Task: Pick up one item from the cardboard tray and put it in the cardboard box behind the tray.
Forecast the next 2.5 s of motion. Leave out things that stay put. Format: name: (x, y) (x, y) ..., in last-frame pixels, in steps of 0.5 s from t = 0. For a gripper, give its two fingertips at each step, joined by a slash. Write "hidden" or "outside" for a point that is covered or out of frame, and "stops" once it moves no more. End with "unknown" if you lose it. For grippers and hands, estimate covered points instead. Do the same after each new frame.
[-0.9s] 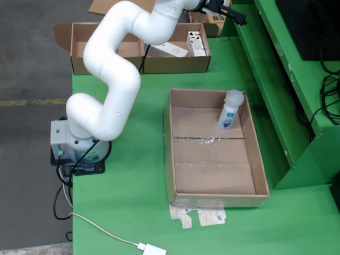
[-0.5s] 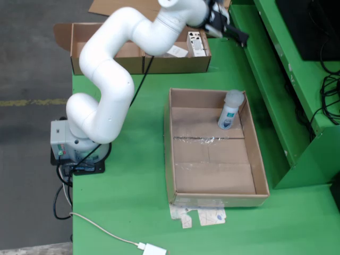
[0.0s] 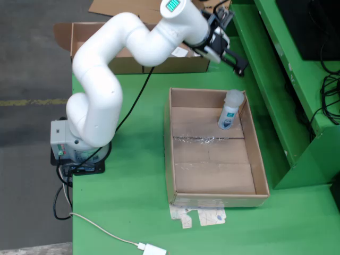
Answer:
black robot gripper: (246, 66)/(240, 74) (223, 108)/(216, 116) (192, 139)/(185, 147) (178, 146)/(169, 153) (172, 154)/(161, 160) (168, 159)/(156, 164)

